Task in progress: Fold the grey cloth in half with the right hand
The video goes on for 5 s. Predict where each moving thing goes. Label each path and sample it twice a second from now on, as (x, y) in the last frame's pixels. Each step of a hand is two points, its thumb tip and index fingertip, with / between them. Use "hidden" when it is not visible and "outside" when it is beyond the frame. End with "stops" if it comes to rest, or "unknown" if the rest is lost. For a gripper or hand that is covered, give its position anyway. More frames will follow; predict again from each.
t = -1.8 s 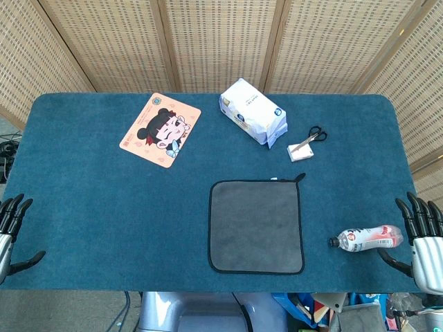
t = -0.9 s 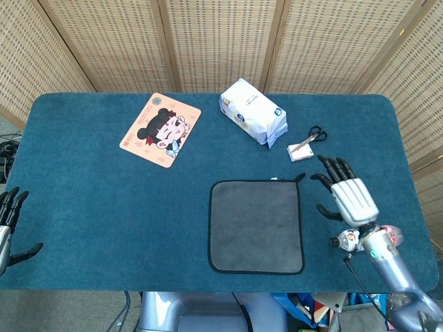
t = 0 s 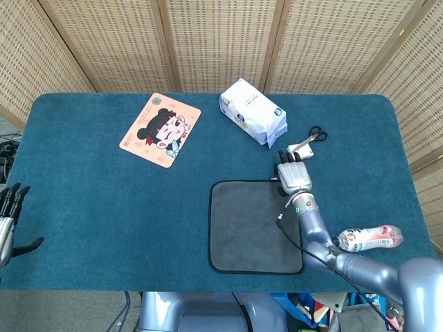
grey cloth with green underside: (255, 227) (255, 227) (255, 227) (255, 227) (255, 229) (254, 233) (254, 238) (254, 243) (255, 247) (256, 248) (257, 250)
right robot hand: (278, 187)/(275, 174) (278, 186)/(274, 175) (276, 184)/(272, 176) (273, 184)/(269, 178) (273, 189)/(269, 182) (275, 202)/(271, 195) (275, 222)/(271, 215) (278, 241)/(273, 234) (281, 252)/(276, 245) (280, 261)/(276, 253) (281, 266)/(276, 257)

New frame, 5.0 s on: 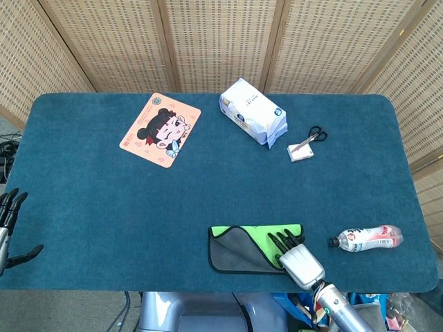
right robot hand: (281, 266)/(276, 257) (281, 269)/(263, 235) (268, 258)/(248, 219) (246, 243)/(234, 217) (235, 239)/(228, 224) (233, 241)/(229, 231) (229, 249)/(226, 240) (220, 264)/(211, 245) (220, 271)/(198, 234) (236, 260)/(211, 221) (300, 229)/(285, 186)

